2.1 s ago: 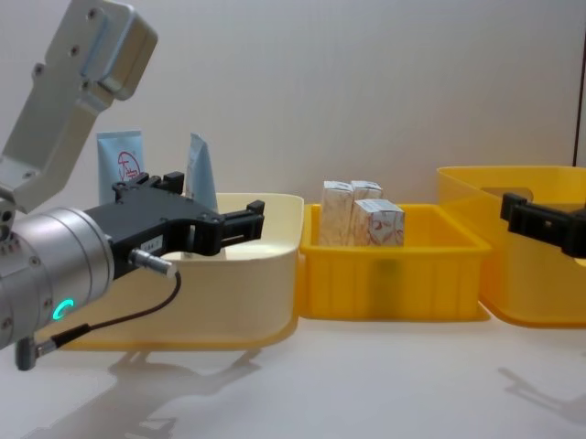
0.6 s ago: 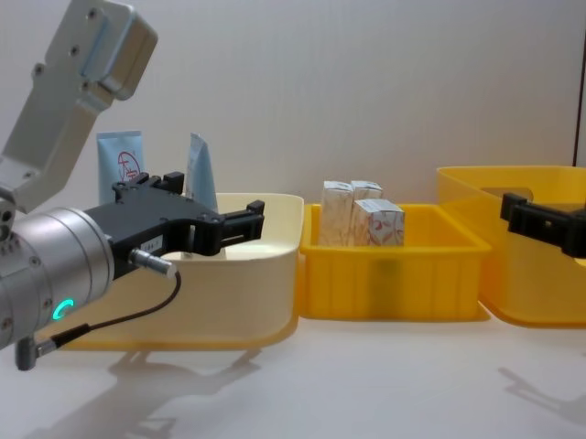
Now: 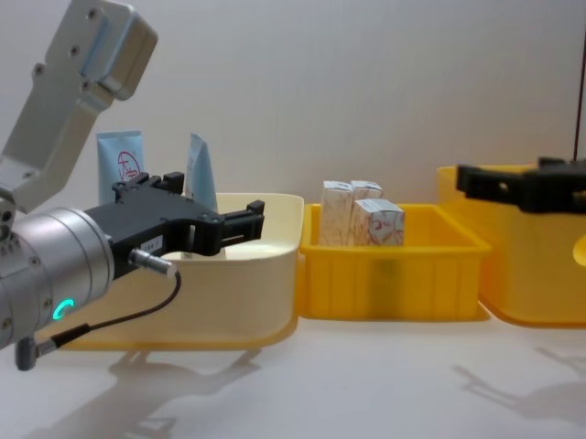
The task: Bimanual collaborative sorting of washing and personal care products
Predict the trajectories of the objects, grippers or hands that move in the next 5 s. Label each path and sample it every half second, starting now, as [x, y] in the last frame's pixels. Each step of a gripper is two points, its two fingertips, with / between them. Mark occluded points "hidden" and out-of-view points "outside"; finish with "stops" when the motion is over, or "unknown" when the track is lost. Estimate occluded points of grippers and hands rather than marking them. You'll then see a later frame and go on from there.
white tissue pack with red pattern: [378, 253] [378, 253] [378, 253] [378, 253] [378, 253] [378, 253] [377, 253] [376, 253] [374, 245] [375, 175] [426, 87]
right gripper: [460, 178]/[542, 168] [397, 155]/[452, 138] [366, 171]/[409, 152] [354, 195]/[391, 174] [348, 211]/[386, 190] [343, 215]/[385, 194] [346, 215]/[382, 197] [353, 214]/[376, 201] [351, 205]/[375, 192] [353, 136]/[377, 125] [406, 50]/[431, 44]

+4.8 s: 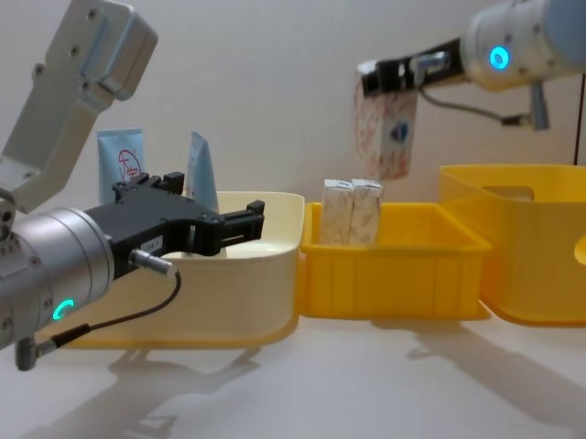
white tissue pack with red pattern: [385, 120] [488, 37] [551, 66] [572, 150] [584, 246] hidden hidden hidden hidden hidden hidden
blue and white cream tube: [203, 225] [203, 225] [203, 225] [203, 225] [203, 225] [203, 225] [204, 225] [205, 224] [209, 224] [220, 224] [232, 225]
left gripper: [259, 219]/[177, 184] [259, 219]/[177, 184] [259, 219]/[177, 184] [259, 219]/[177, 184] [259, 219]/[177, 184] [259, 216]/[179, 184] [258, 215]/[181, 185] [257, 214]/[184, 186] [263, 214]/[192, 189] [269, 213]/[210, 193] [261, 209]/[229, 198]
right gripper: [364, 84]/[389, 73] [469, 0]/[494, 0] [536, 29]/[560, 24] [547, 78]/[583, 67] [524, 123]/[582, 106] [517, 132]/[574, 115] [513, 138]/[569, 121] stops

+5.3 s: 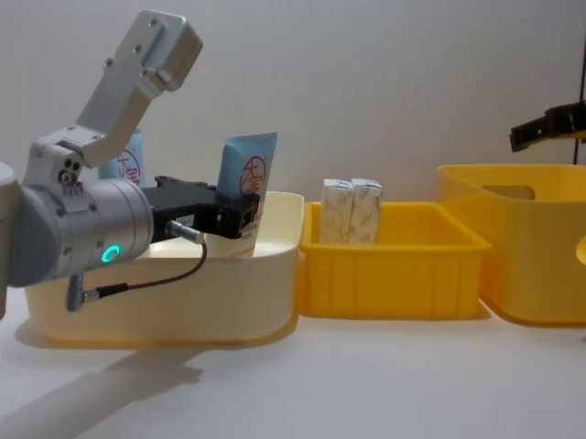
blue and white cream tube: [238, 226] [238, 226] [238, 226] [237, 215] [237, 144] [243, 59] [243, 31] [235, 34] [227, 37] [224, 46] [226, 50]
left gripper: [255, 207]/[239, 200] [255, 207]/[239, 200] [255, 207]/[239, 200] [254, 195]/[239, 189] [255, 128]/[240, 121] [261, 38]/[246, 34] [258, 2]/[242, 0] [246, 1]/[230, 0] [234, 0]/[219, 0] [229, 7]/[213, 3] [229, 10]/[213, 6]
right gripper: [512, 140]/[569, 123] [512, 140]/[569, 123] [512, 140]/[569, 123] [512, 140]/[569, 123] [512, 140]/[569, 123] [500, 134]/[555, 115] [467, 128]/[520, 105] [425, 122]/[477, 96] [384, 117]/[434, 88] [328, 132]/[367, 91] [290, 148]/[318, 99]

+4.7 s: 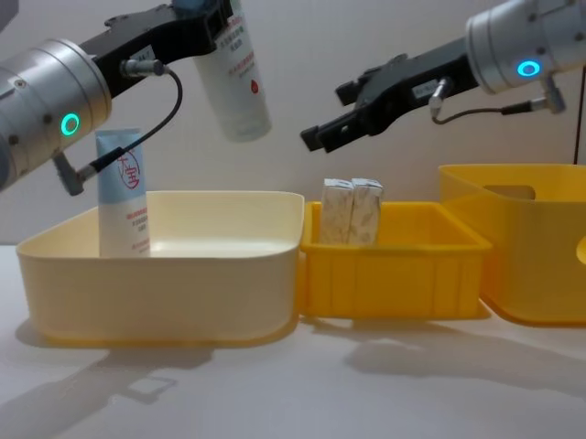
blue and white cream tube: [223, 48] [228, 51] [238, 52] [248, 53] [254, 59] [253, 63] [251, 62] [251, 61] [251, 61] [251, 61] [257, 57]
left gripper: [227, 9]/[211, 5] [230, 11]/[214, 6] [241, 10]/[225, 5] [251, 8]/[236, 4] [258, 12]/[242, 8] [259, 17]/[243, 12] [257, 17]/[241, 13] [256, 17]/[241, 13] [256, 17]/[241, 13] [260, 17]/[237, 14] [276, 17]/[218, 20]
right gripper: [306, 140]/[340, 95] [279, 154]/[303, 102] [267, 159]/[291, 105] [254, 165]/[280, 109] [246, 162]/[274, 107] [239, 154]/[270, 104] [237, 145]/[266, 110] [237, 143]/[264, 113] [237, 142]/[264, 113] [237, 142]/[264, 112] [244, 139]/[270, 110]

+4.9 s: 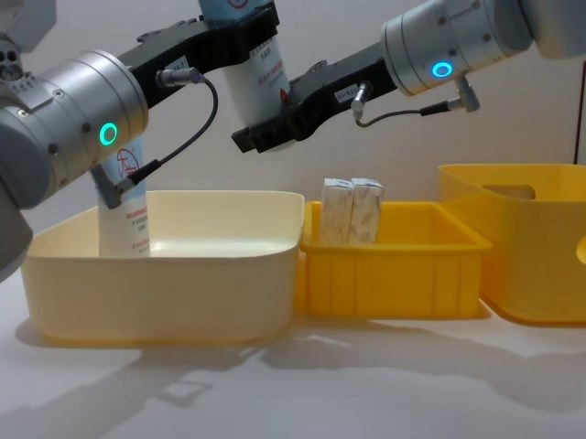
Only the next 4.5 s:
blue and white cream tube: [251, 59] [281, 49] [356, 30] [432, 11] [515, 18] [574, 37] [564, 50] [535, 79] [544, 177] [563, 256]
left gripper: [274, 17]/[222, 19] [285, 16]/[203, 21] stops
right gripper: [237, 141]/[264, 112] [269, 132]/[296, 102] [344, 113]/[370, 84] [419, 94]/[445, 65] [501, 95]/[528, 69] [564, 114]/[578, 89] [560, 127]/[580, 100] [539, 140]/[575, 108] [525, 148]/[572, 112] [518, 151]/[568, 115]

